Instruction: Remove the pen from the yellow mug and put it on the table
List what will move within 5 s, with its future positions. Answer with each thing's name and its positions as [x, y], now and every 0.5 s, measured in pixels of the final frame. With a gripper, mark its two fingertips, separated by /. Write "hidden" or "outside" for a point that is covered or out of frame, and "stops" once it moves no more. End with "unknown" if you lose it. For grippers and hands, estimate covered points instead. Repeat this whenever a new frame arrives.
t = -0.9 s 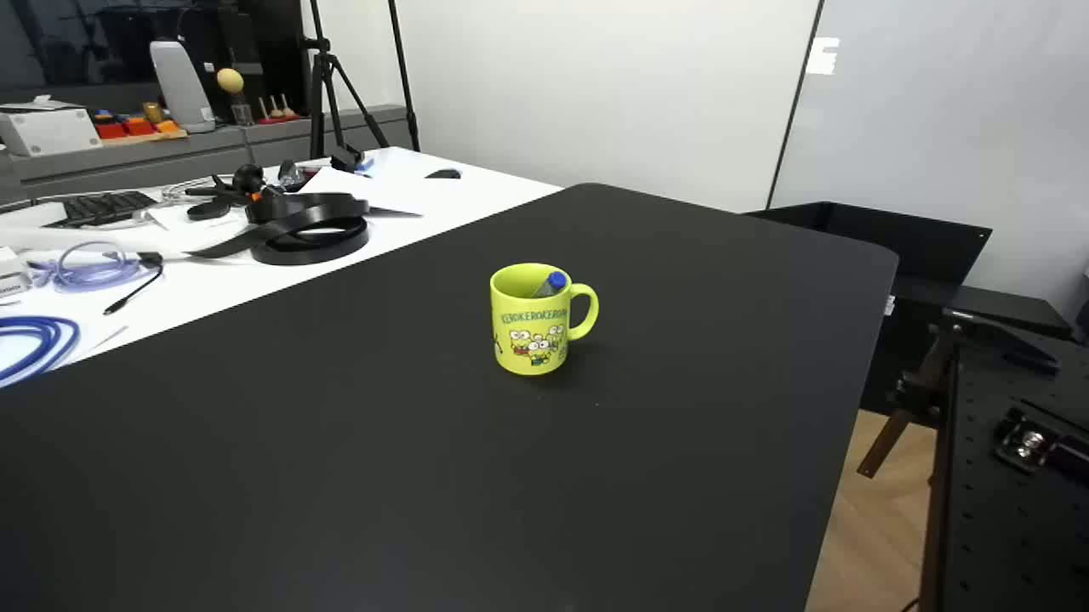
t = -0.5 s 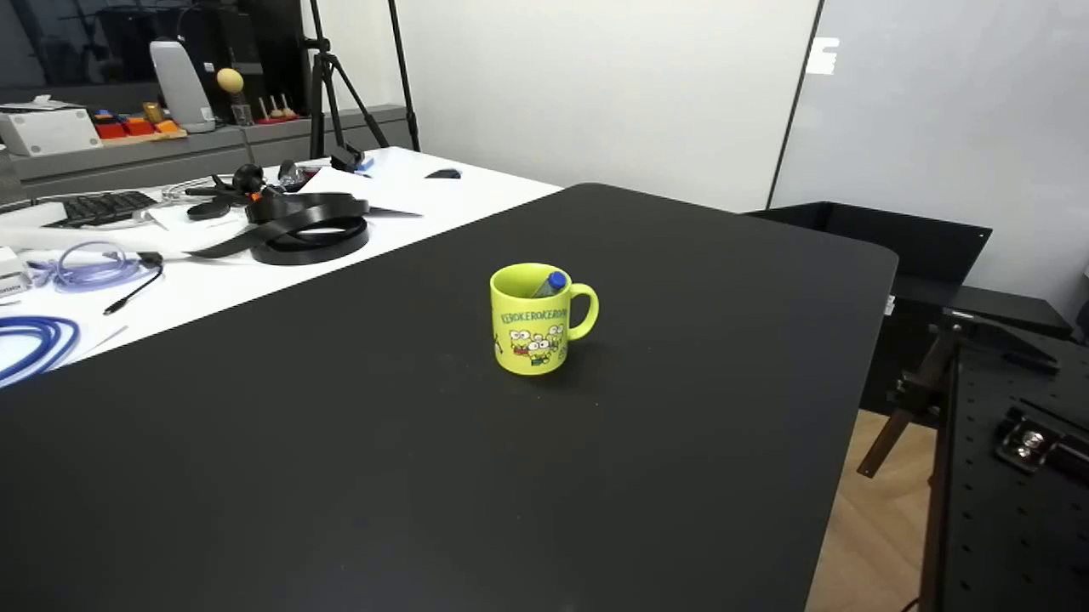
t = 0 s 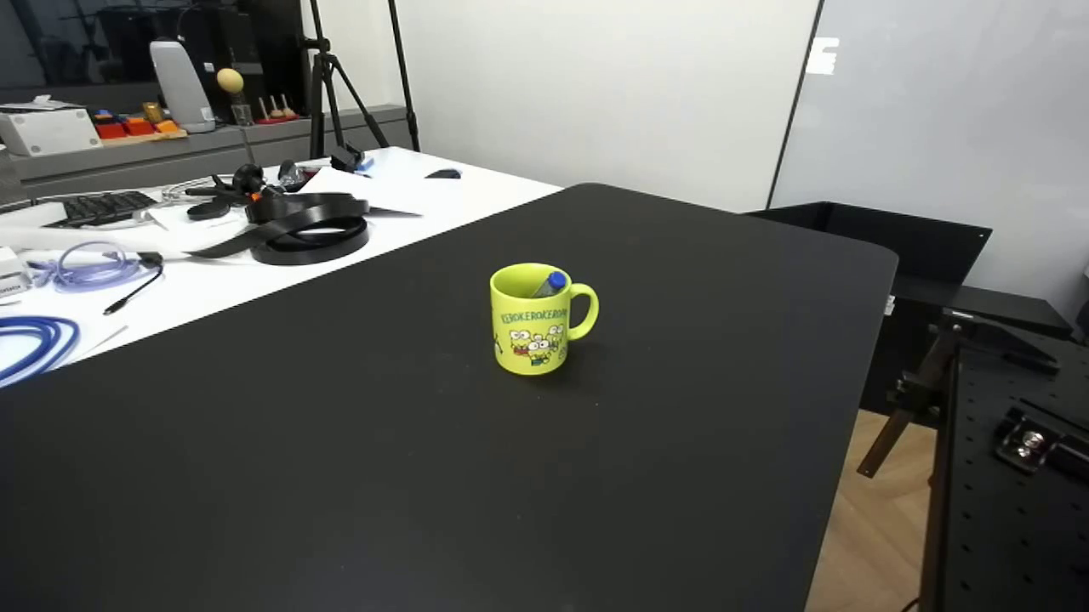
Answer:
grey pen with blue cap: [533, 316] [533, 316] [533, 316] [533, 316] [533, 316] [533, 316] [536, 316] [540, 312] [547, 242] [556, 175] [593, 153]
black robot gripper: outside [679, 2]/[740, 0] [654, 87]/[709, 71] [627, 177]/[674, 146] [585, 233]/[626, 195] [551, 278]/[585, 239] [552, 283]/[574, 258] [553, 282]/[564, 272] [560, 209]/[571, 200] [569, 139]/[581, 131] [609, 121]/[622, 114]

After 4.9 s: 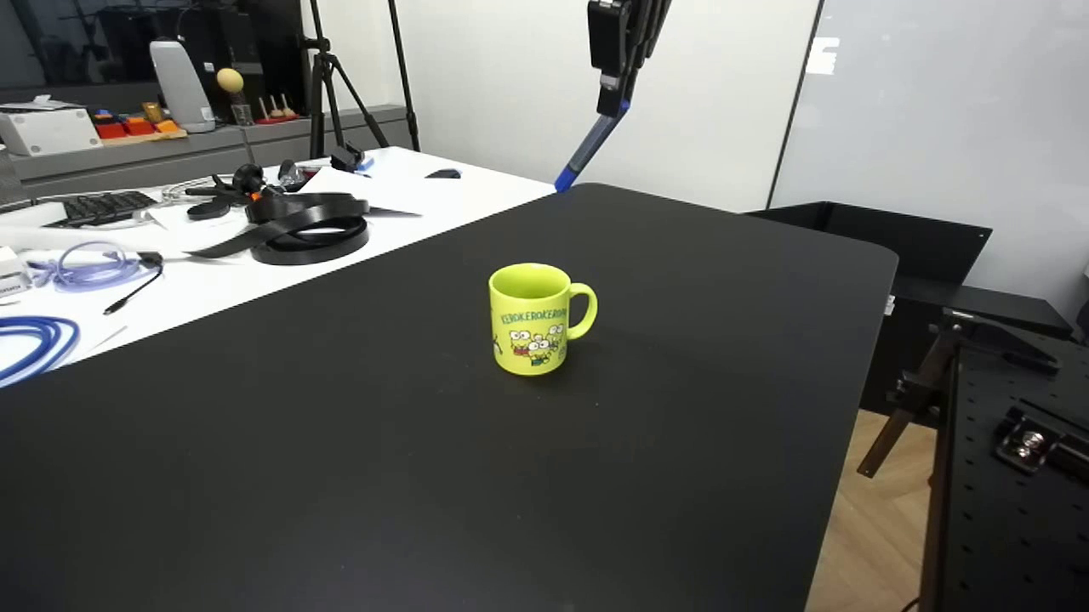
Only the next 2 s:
grey pen with blue cap: [592, 146] [595, 195] [590, 236] [588, 260] [585, 283]
black robot gripper: [607, 114]/[621, 107] [616, 168]/[626, 161] [614, 209]/[624, 202] [611, 236]/[624, 224] [609, 263]/[623, 246]

